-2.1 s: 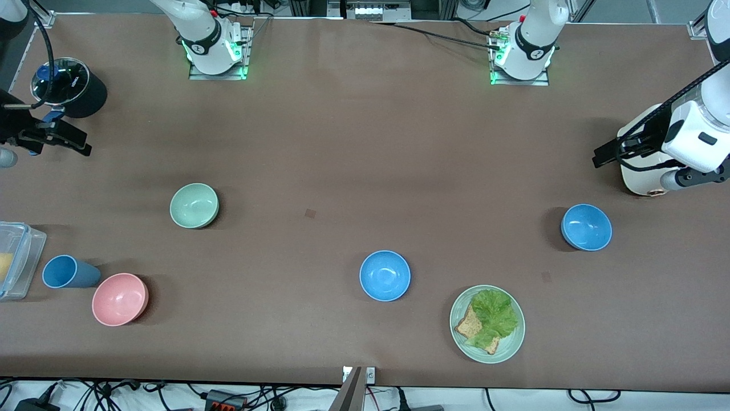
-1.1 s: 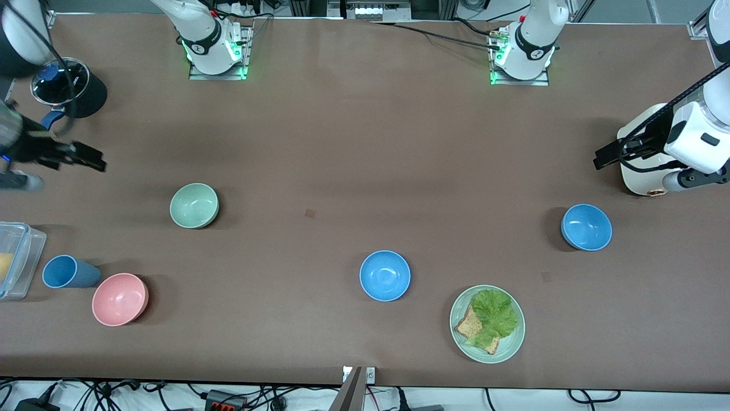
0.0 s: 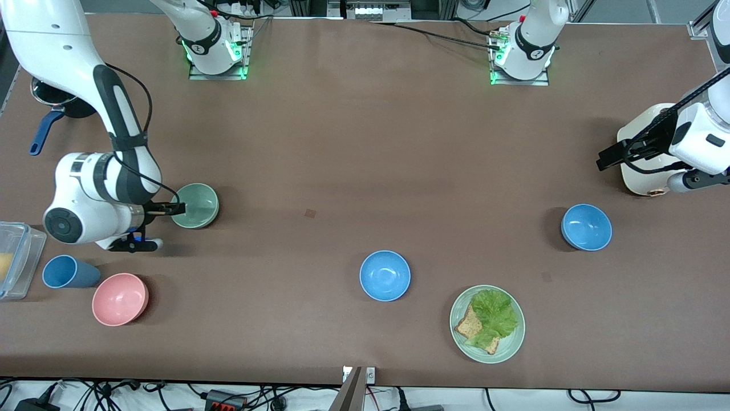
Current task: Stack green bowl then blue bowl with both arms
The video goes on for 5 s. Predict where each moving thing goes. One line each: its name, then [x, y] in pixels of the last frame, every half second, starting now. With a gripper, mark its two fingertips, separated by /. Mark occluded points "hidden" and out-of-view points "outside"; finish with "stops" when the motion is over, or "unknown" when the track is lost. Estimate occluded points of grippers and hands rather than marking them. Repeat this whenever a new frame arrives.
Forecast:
green bowl: [194, 205] [194, 205] [207, 204] [252, 197] [313, 181] [348, 174] [357, 177] stops
robot's left gripper: [600, 166]/[641, 157] [600, 166]/[642, 157] [601, 166]/[642, 157] [601, 166]/[642, 157] [601, 167]/[642, 157] [601, 167]/[641, 157] [600, 169]/[640, 159] [598, 174]/[638, 164] [596, 207]/[631, 198] [598, 214]/[630, 209] [600, 213]/[630, 210]
robot's right gripper: [152, 205]/[181, 206] [167, 203]/[185, 203] [184, 204]/[187, 204] [223, 201]/[225, 201] [291, 182]/[293, 182] [334, 172]/[336, 172] [334, 179]/[346, 179] [259, 201]/[293, 205] [148, 226]/[183, 231] [80, 210]/[122, 216] [19, 194]/[65, 198]

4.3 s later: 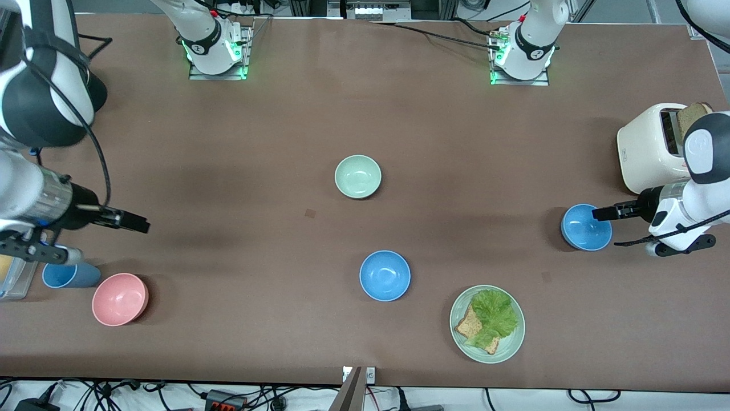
blue bowl: [586, 227] [586, 227] [586, 227] [586, 227] [586, 227] [587, 225] [587, 221] [581, 220] [570, 217] [528, 210] [460, 198]
robot's left gripper: [594, 214]/[628, 207] [600, 214]/[631, 210] [602, 215]/[631, 213] [592, 220]/[619, 220] [593, 222]/[612, 222] [603, 220]/[611, 220] [607, 220]/[608, 220] [597, 220]/[598, 220] [594, 216]/[595, 216] [554, 210]/[555, 210] [479, 192]/[480, 191]
robot's right gripper: [107, 220]/[145, 228] [31, 199]/[76, 204] [22, 181]/[68, 185] [45, 160]/[89, 164] [42, 160]/[87, 163] [45, 156]/[90, 159] stops

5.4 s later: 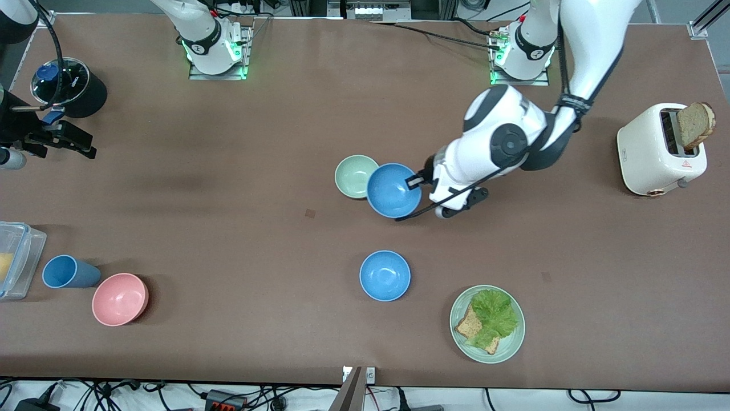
blue bowl: [395, 191] [382, 185] [370, 179] [360, 174] stops
robot's left gripper: [413, 180]/[414, 179] [386, 173]/[387, 172] [381, 169]/[382, 168] [375, 162]/[376, 161] [374, 159]/[375, 158] [375, 159]/[376, 158] [375, 159]/[376, 158] [376, 160]/[377, 159] [374, 165]/[380, 160] [376, 170]/[382, 164] [400, 184]/[408, 178]

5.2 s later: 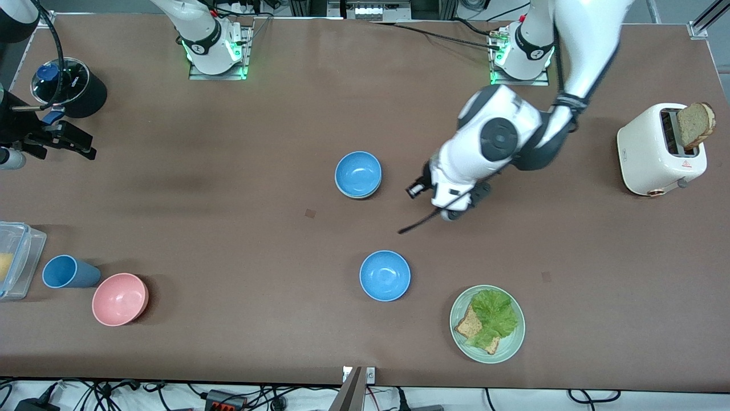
robot's left gripper: [412, 190]/[421, 183] [460, 201]/[475, 194] [505, 210]/[538, 200] [549, 213]/[586, 209] [602, 188]/[645, 185] [599, 169]/[642, 172] [607, 159]/[651, 160] [605, 154]/[649, 155] [607, 161]/[652, 161] stops

